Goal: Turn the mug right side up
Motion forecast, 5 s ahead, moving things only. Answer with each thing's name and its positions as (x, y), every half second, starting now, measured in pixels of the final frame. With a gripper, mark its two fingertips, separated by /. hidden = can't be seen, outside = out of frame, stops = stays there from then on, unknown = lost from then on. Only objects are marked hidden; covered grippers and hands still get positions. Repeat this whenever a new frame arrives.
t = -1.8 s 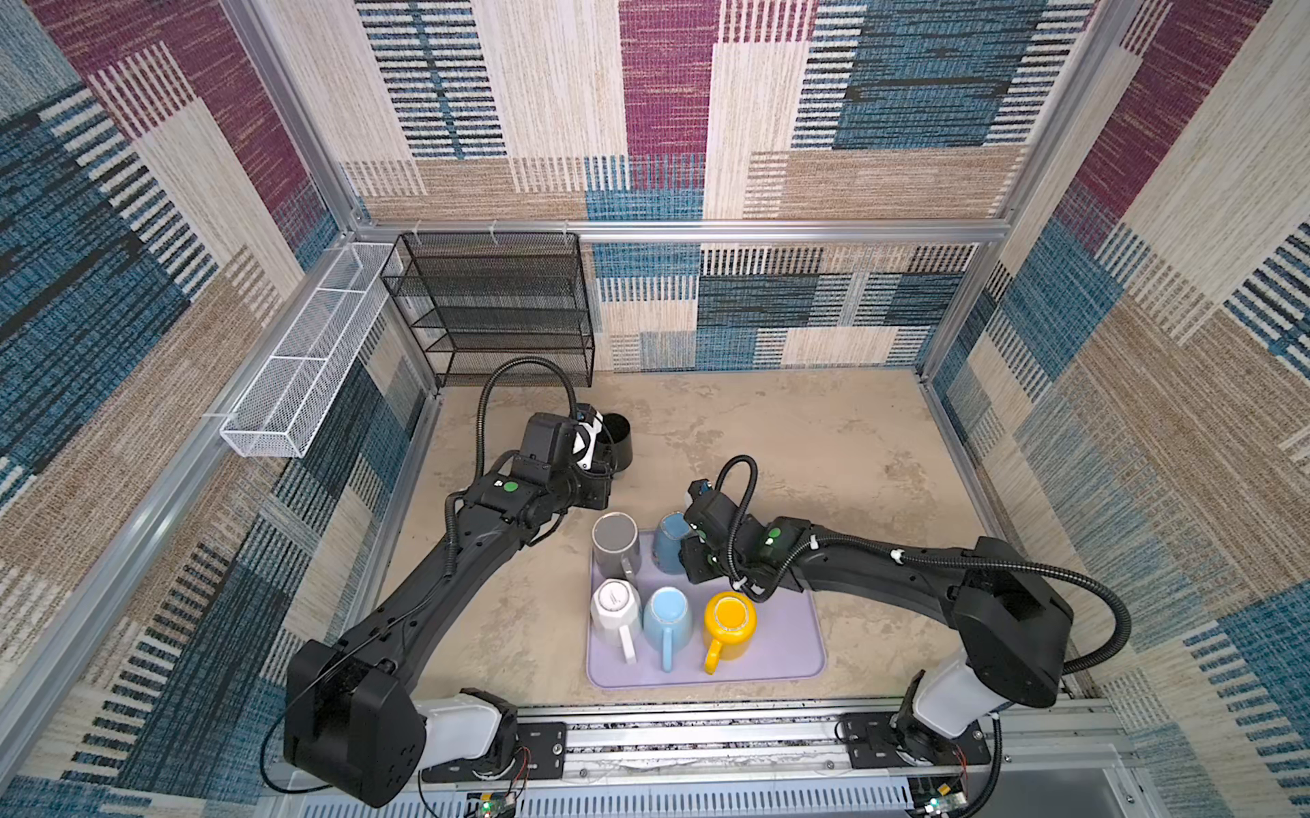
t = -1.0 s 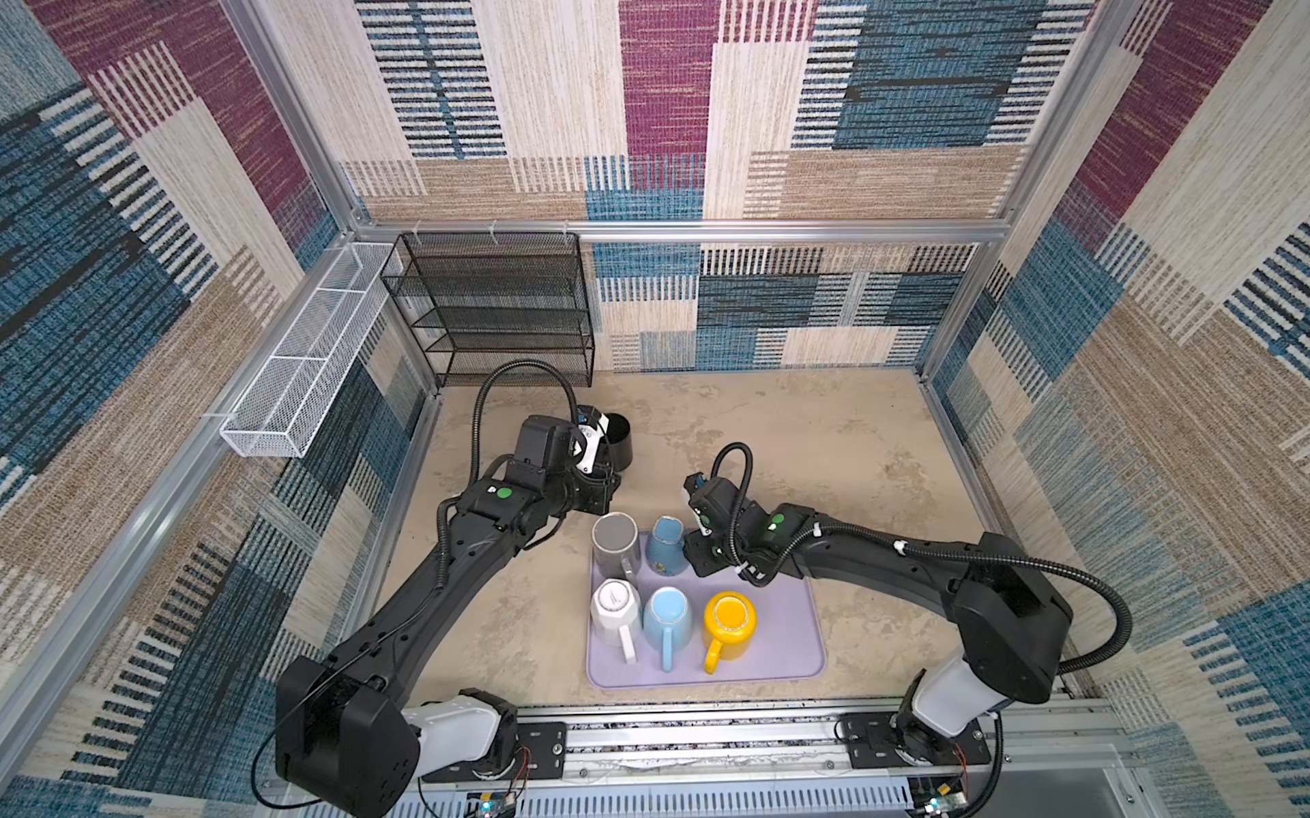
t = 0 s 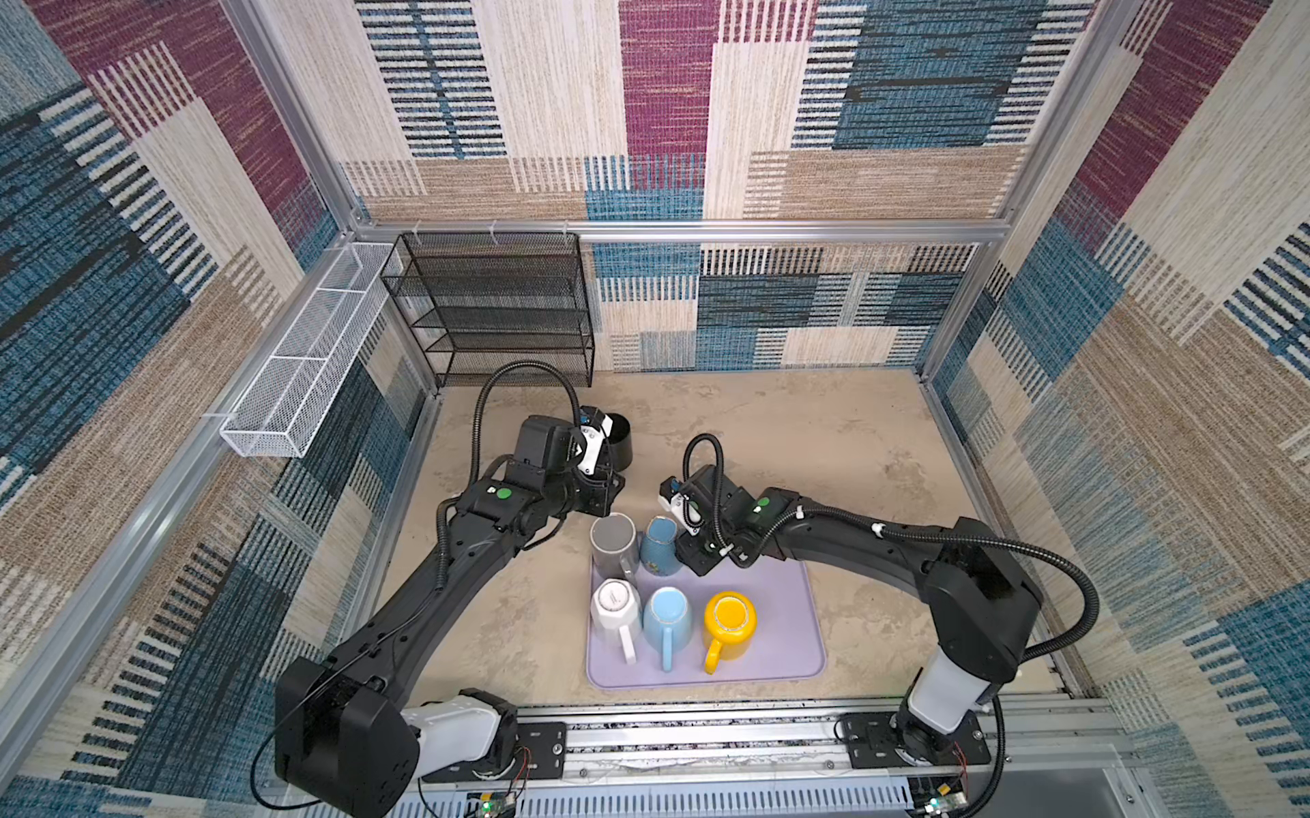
blue patterned mug: (661, 544) (661, 544) (663, 542) (669, 536) (686, 513) (715, 479) (715, 451) (705, 429) (702, 421) stops
robot's left gripper: (613, 480)/(624, 483) (613, 480)/(624, 483) (614, 479)/(625, 482) (614, 479)/(625, 481) (612, 476)/(624, 479) (619, 479)/(630, 482) (638, 476)/(648, 478) (663, 469)/(671, 471) (684, 460)/(691, 463) (690, 453)/(696, 457) (695, 448)/(700, 451)
robot's right gripper: (678, 556)/(693, 544) (678, 557)/(690, 547) (684, 554)/(690, 548) (690, 548)/(696, 543) (704, 527)/(710, 523) (729, 496)/(736, 494) (725, 471)/(730, 471) (715, 449)/(719, 448) stops

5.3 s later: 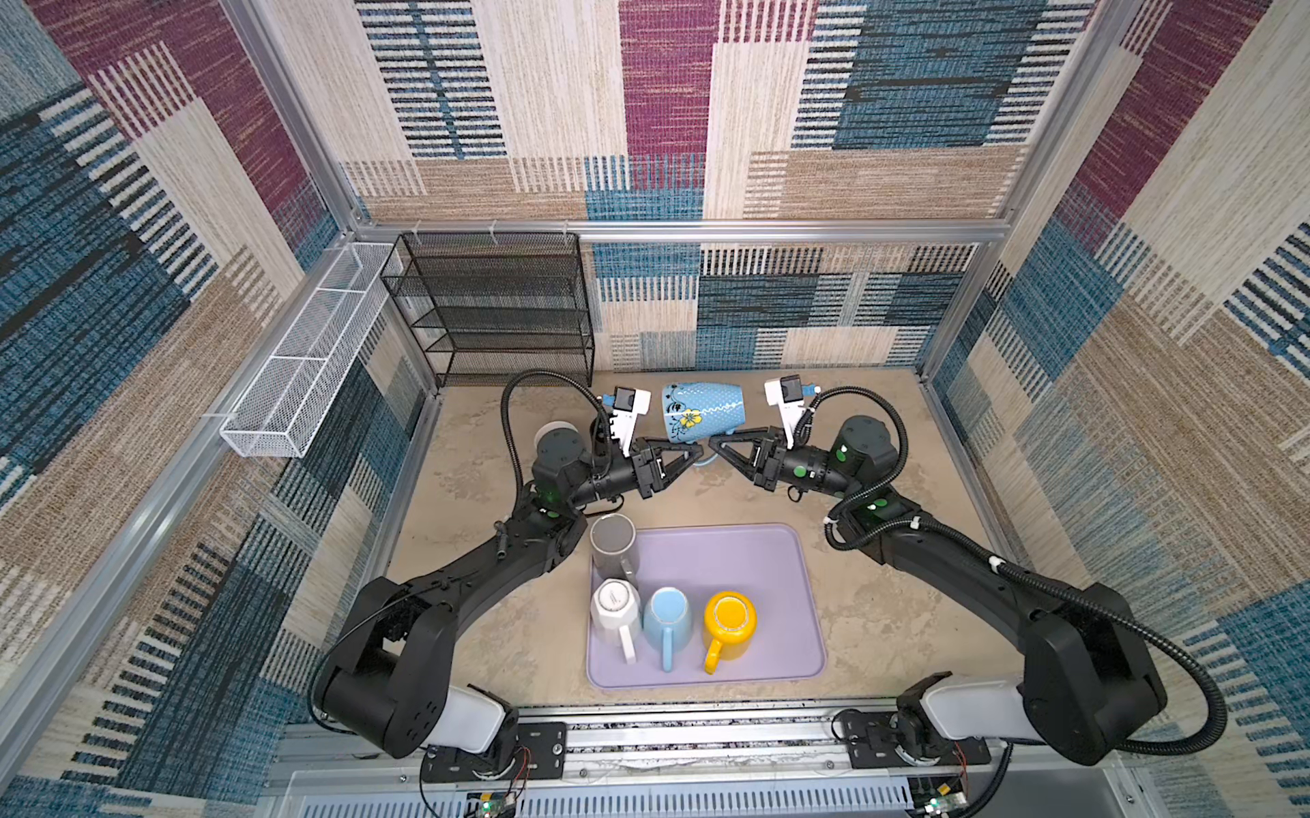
blue patterned mug: (704, 413) (706, 410) (708, 409) (704, 411) (691, 419) (673, 427) (665, 427) hidden hidden hidden hidden
robot's left gripper: (697, 446)/(701, 449) (701, 445)/(702, 445) (701, 444)/(702, 445) (698, 442)/(699, 443) (684, 453)/(686, 453) (667, 460)/(670, 459) (659, 457)/(663, 458) (654, 460)/(657, 461) stops
robot's right gripper: (709, 442)/(711, 440) (709, 441)/(711, 438) (710, 440)/(712, 438) (711, 451)/(714, 447) (729, 458)/(733, 455) (742, 457)/(746, 455) (745, 461)/(749, 460) stops

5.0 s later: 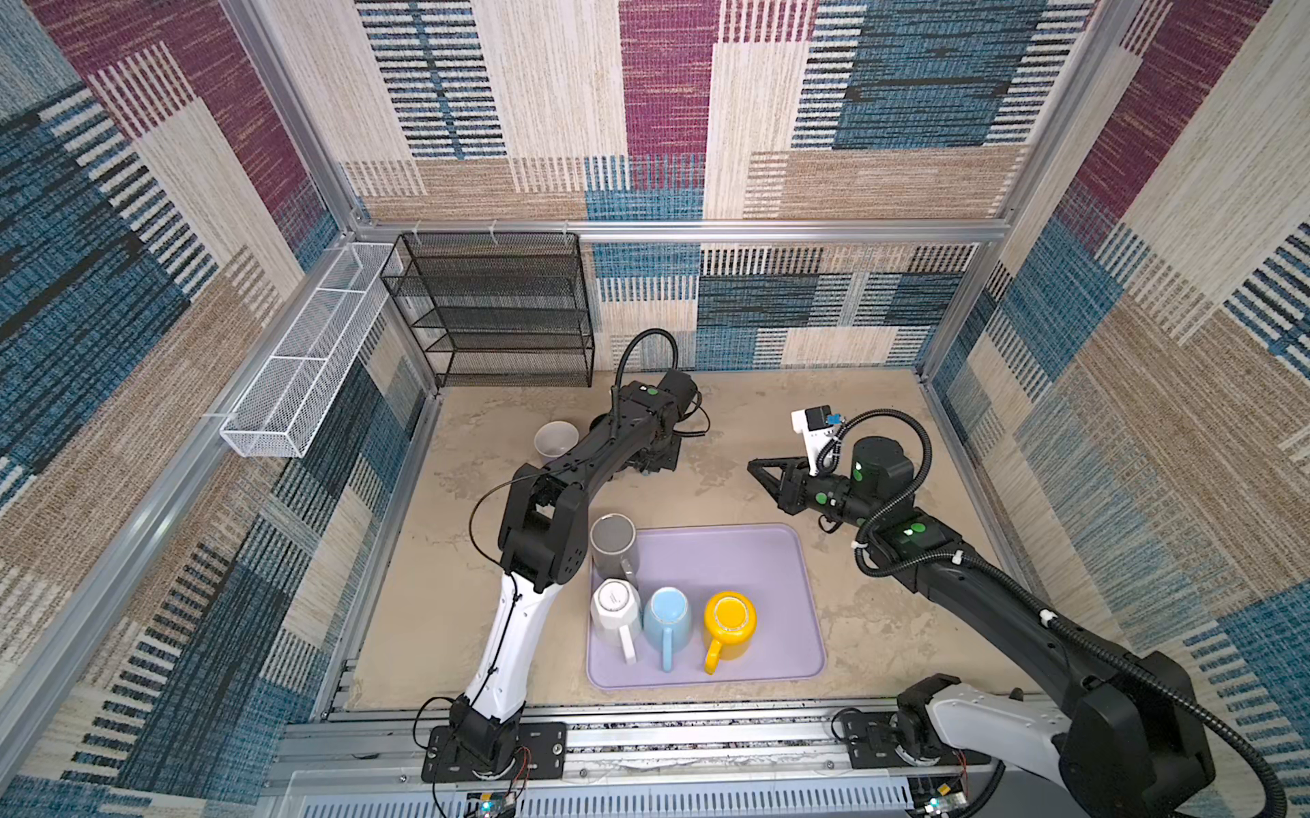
robot's left gripper: (646, 464)/(649, 465) (643, 462)/(652, 465) (639, 454)/(657, 458) (637, 452)/(656, 455) (625, 466)/(643, 468) (590, 493)/(607, 494) (566, 500)/(583, 499) stops
robot's right gripper: (749, 466)/(753, 464) (749, 465)/(753, 463) (748, 463)/(753, 462) (747, 464)/(752, 462) (741, 473)/(748, 471) (682, 515)/(690, 511) (634, 548)/(644, 541) (622, 566)/(633, 558) (628, 561)/(634, 557) (632, 558)/(639, 554) (643, 551)/(649, 547)

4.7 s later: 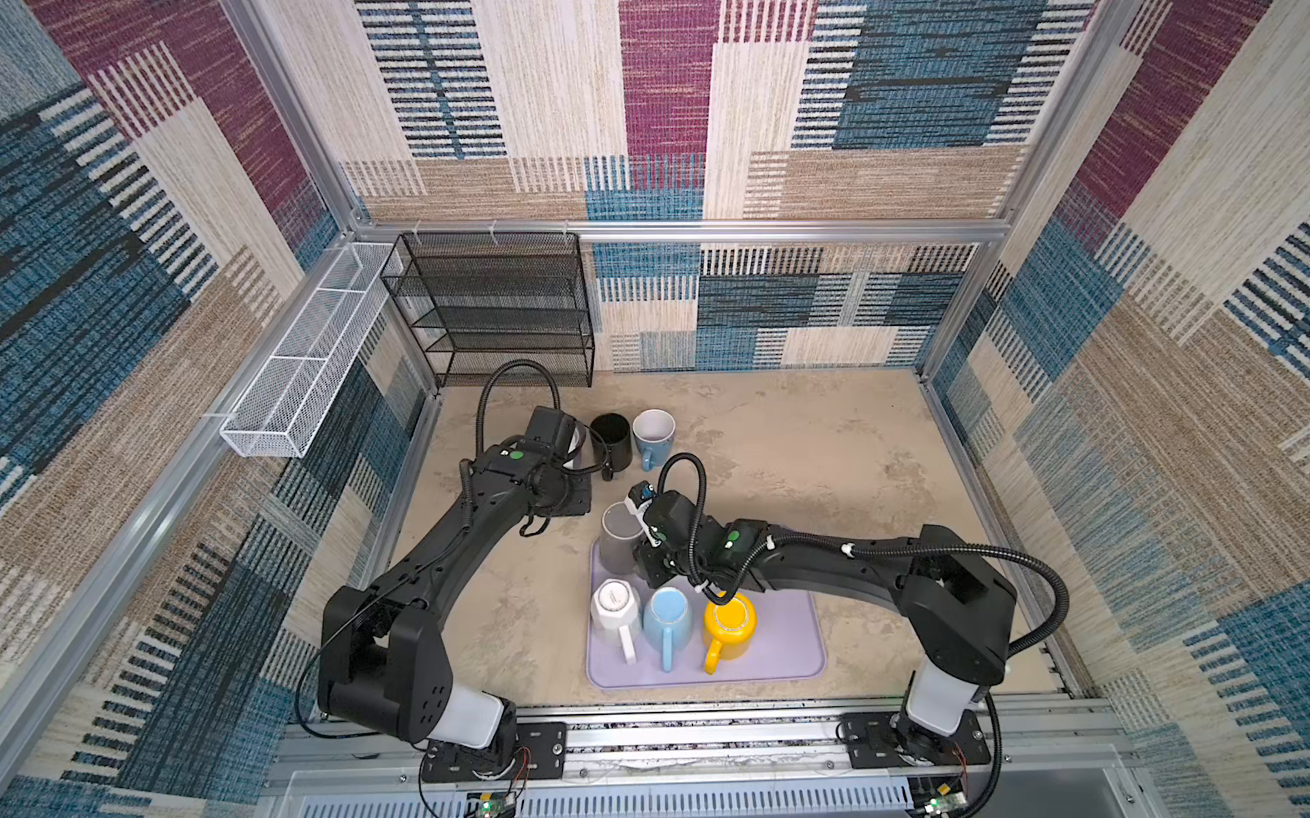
gray mug: (622, 538) (624, 538) (622, 540) (624, 538) (655, 514) (688, 491) (730, 475) (737, 468) (725, 450) (720, 442) (722, 435)
robot's left gripper: (566, 502)/(583, 501) (568, 502)/(584, 502) (568, 503)/(584, 502) (568, 503)/(583, 503) (567, 502)/(583, 501) (572, 500)/(587, 499) (596, 495)/(610, 494) (630, 484)/(642, 483) (653, 476)/(664, 476) (682, 477)/(691, 481) (696, 473)/(703, 478)
robot's right gripper: (638, 554)/(644, 550) (640, 553)/(647, 549) (639, 560)/(649, 553) (644, 555)/(650, 551) (663, 528)/(669, 525) (702, 514)/(709, 511) (742, 501)/(748, 500) (742, 494)/(747, 494) (732, 478)/(735, 477) (729, 471)/(731, 469) (727, 467)/(729, 464)

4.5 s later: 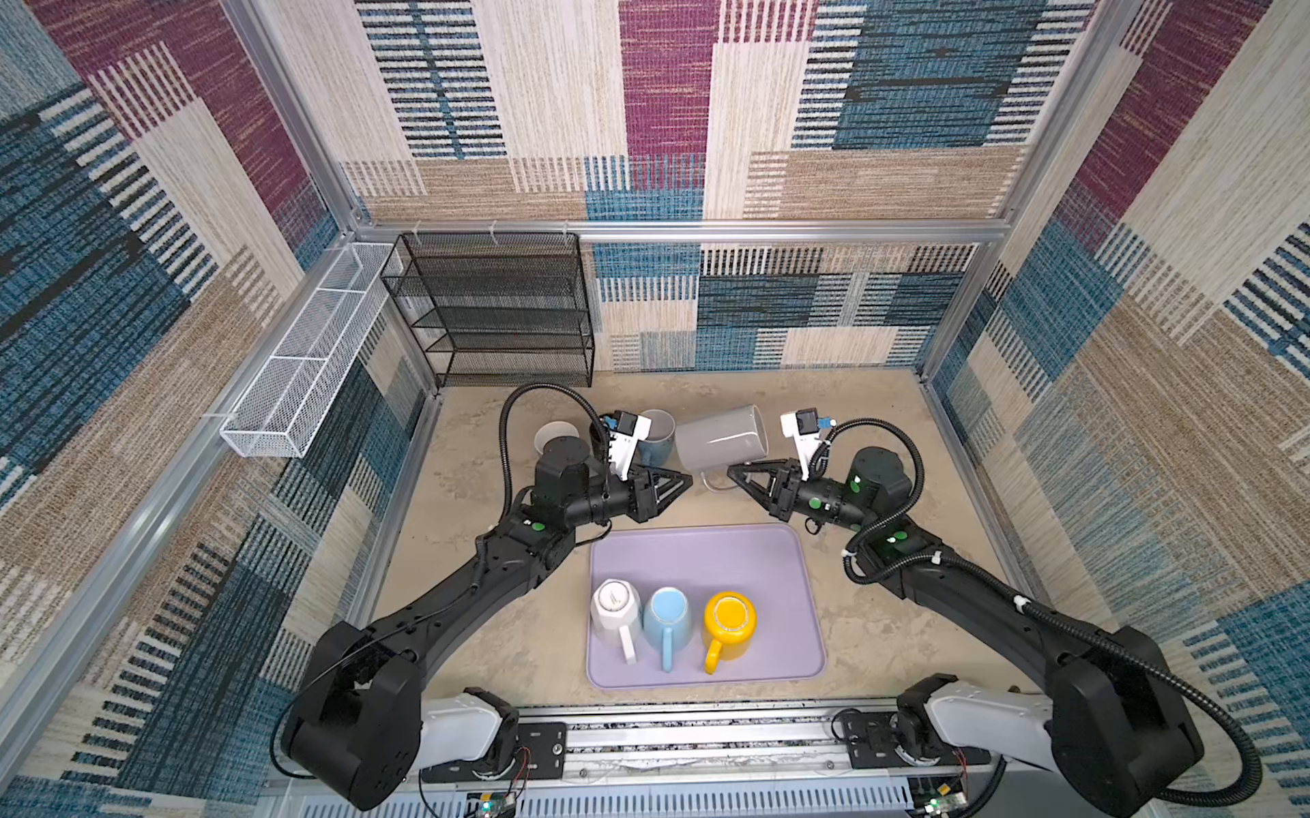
gray mug: (720, 442) (722, 435) (723, 428) (725, 421) (729, 418) (733, 414) (735, 415) (735, 418) (719, 425) (709, 430) (710, 432)
robot's left gripper: (682, 477)/(691, 481) (696, 473)/(703, 478) (704, 465)/(711, 472) (713, 454)/(718, 460) (717, 445)/(721, 450) (720, 446)/(720, 446) (719, 444)/(720, 445) (716, 447)/(717, 448) (703, 456)/(705, 457) (692, 458)/(694, 458) (692, 448)/(695, 448)
robot's right gripper: (729, 471)/(731, 469) (727, 467)/(729, 464) (728, 461)/(729, 459) (729, 455)/(729, 452) (731, 450)/(731, 447) (730, 449)/(730, 446) (728, 452)/(730, 447) (731, 460)/(734, 455) (739, 470)/(743, 467) (749, 465)/(752, 464) (758, 464)/(761, 463)

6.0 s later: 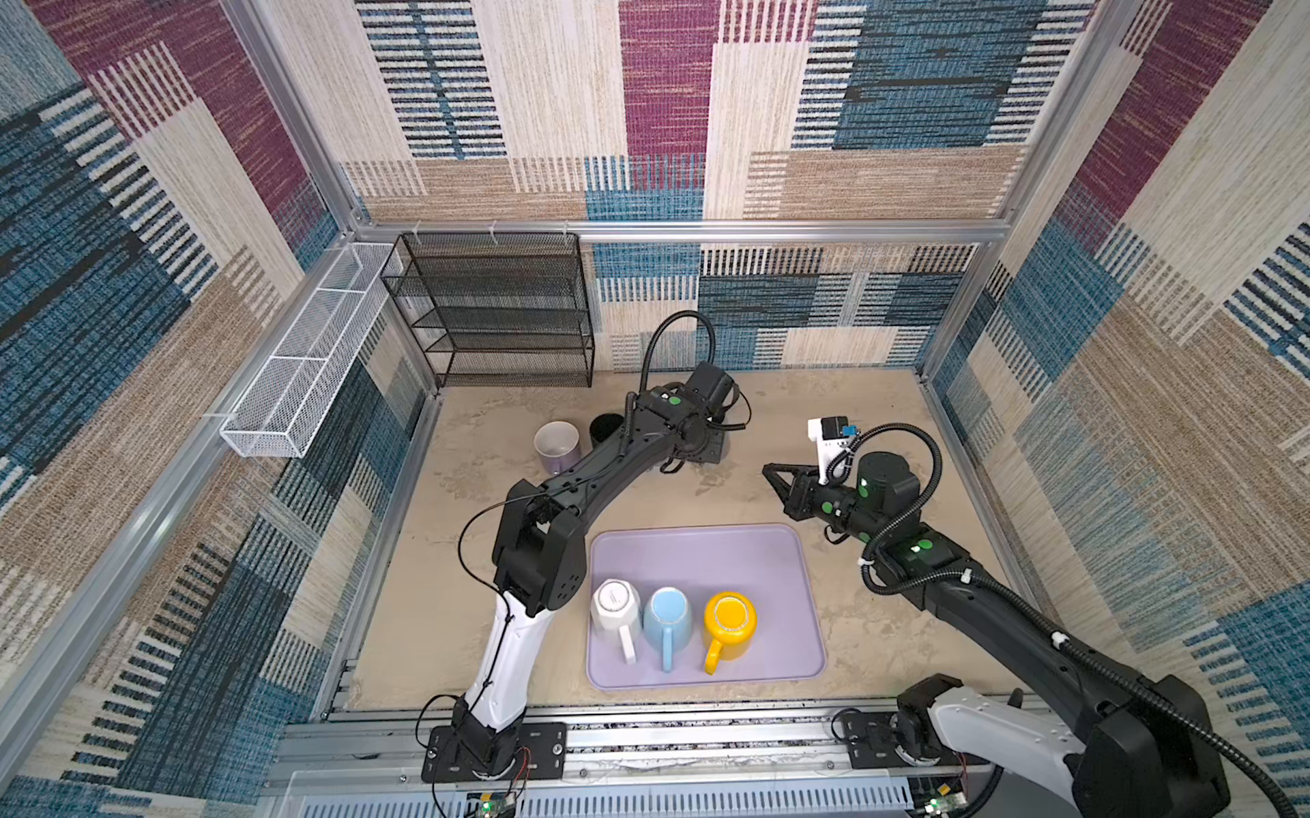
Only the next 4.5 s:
robot's left gripper: (699, 448)/(703, 448) (695, 449)/(698, 449) (694, 451)/(697, 452) (694, 453)/(697, 454) (695, 453)/(698, 454) (691, 450)/(702, 453) (692, 446)/(703, 448) (699, 446)/(709, 448) (689, 437)/(700, 439) (656, 444)/(670, 447)

